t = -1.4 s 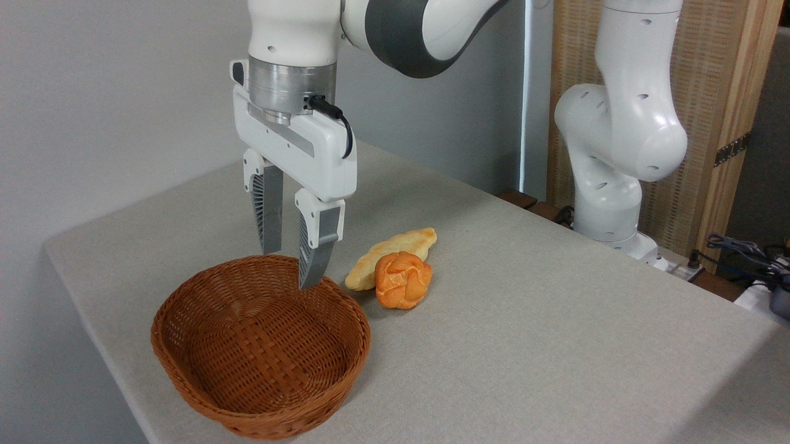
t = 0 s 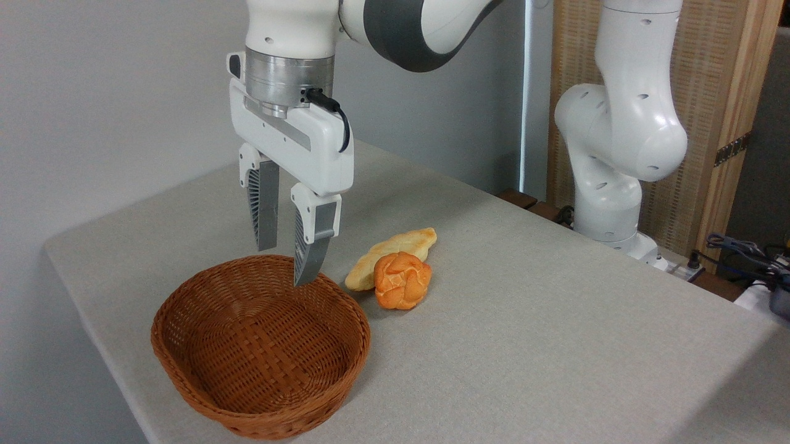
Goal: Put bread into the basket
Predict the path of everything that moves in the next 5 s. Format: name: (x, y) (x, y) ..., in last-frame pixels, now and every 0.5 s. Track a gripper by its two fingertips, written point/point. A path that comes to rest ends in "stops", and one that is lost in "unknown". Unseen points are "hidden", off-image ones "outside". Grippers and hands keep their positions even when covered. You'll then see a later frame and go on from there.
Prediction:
round orange bread roll: (402, 281) (402, 281) (402, 281) (402, 281) (402, 281) (402, 281) (403, 282) (403, 284) (399, 284) (375, 280) (352, 277)
robot gripper: (265, 249)/(300, 285) (265, 249)/(300, 285) (265, 249)/(300, 285) (265, 249)/(300, 285) (268, 249)/(304, 286) (315, 238)/(352, 271) (347, 248)/(381, 277) (373, 263)/(403, 288) (389, 274)/(415, 296) (367, 268)/(390, 289) (345, 262)/(365, 283)

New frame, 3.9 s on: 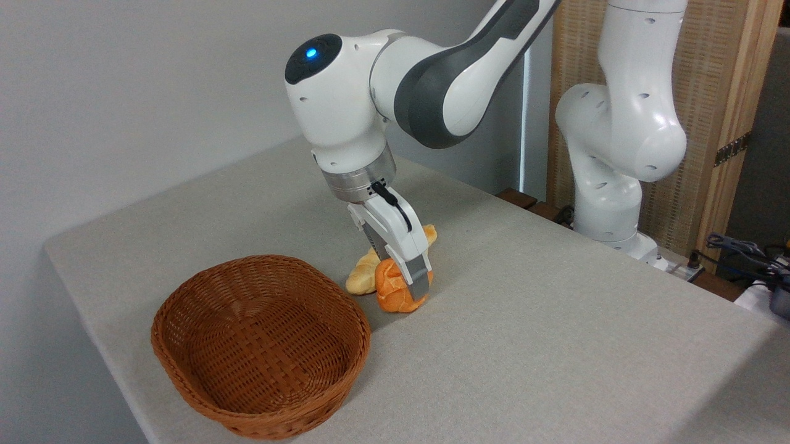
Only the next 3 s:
round orange bread roll: (404, 285) (380, 281) (357, 278) (333, 274) (299, 307) (294, 322) (288, 318)
robot gripper: (394, 275)/(420, 297) (372, 269)/(395, 291) (349, 264)/(370, 284) (327, 258)/(346, 277) (291, 281)/(309, 307) (285, 280)/(309, 313) (280, 275)/(310, 311)

